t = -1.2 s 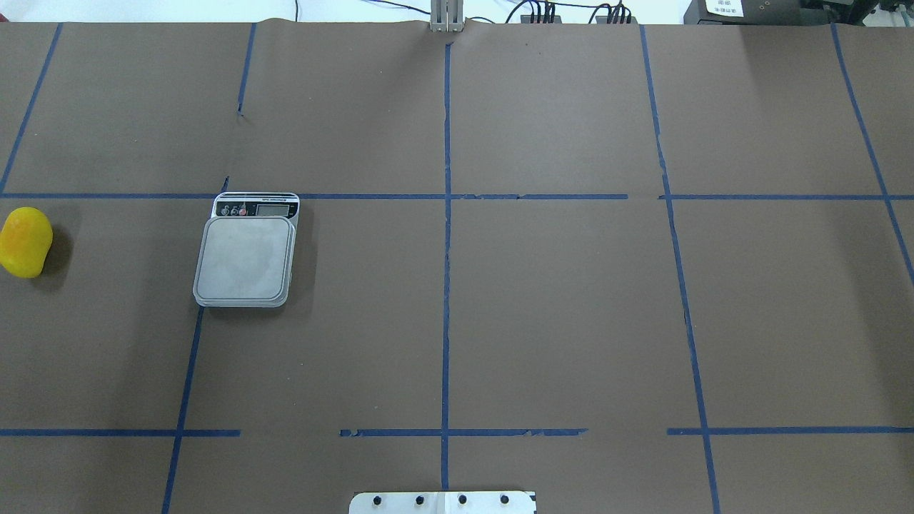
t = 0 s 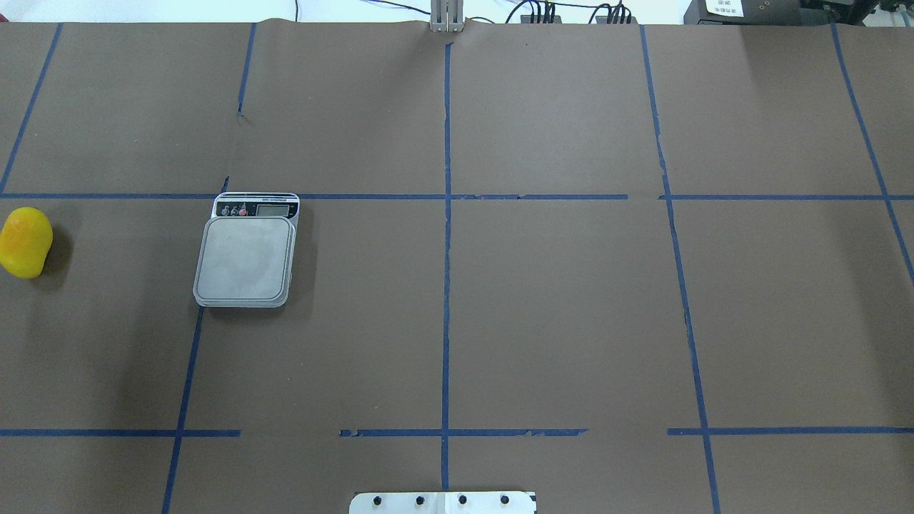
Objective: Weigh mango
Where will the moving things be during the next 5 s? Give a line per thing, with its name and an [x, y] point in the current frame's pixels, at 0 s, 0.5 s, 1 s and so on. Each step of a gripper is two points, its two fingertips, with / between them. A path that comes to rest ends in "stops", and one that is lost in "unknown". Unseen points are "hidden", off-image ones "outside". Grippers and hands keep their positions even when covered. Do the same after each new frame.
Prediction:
yellow mango: [24, 241] [24, 241] [24, 241] [23, 242] [20, 241] [38, 221] [106, 195] [196, 207] [238, 235] [246, 240] [246, 240]
black robot gripper: outside outside [44, 230]/[6, 229] [51, 239]/[4, 238] [49, 241]/[3, 238] [68, 218]/[18, 215] [135, 191]/[85, 188] [223, 203]/[176, 200] [265, 233]/[218, 230] [268, 230]/[220, 228] [227, 180]/[184, 176]

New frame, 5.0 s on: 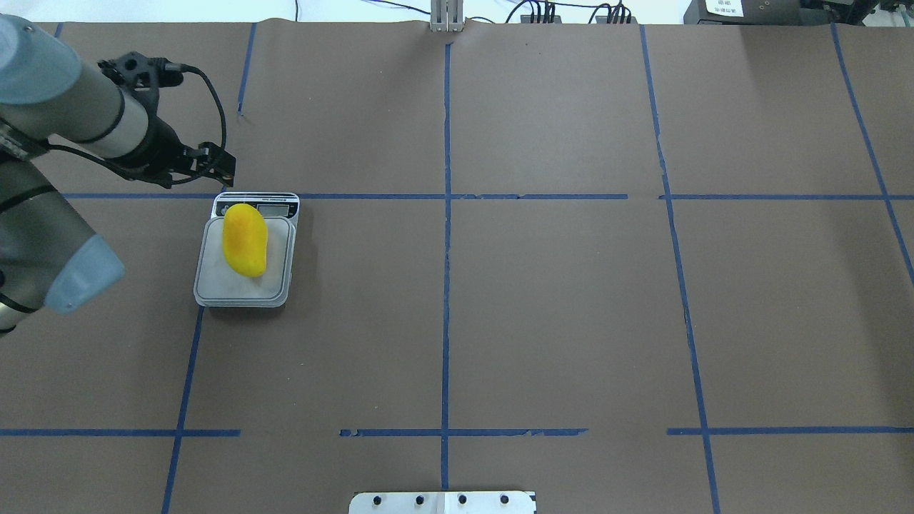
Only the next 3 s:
black robot gripper: [231, 181]/[188, 178] [100, 134]/[57, 123] outside outside outside outside outside

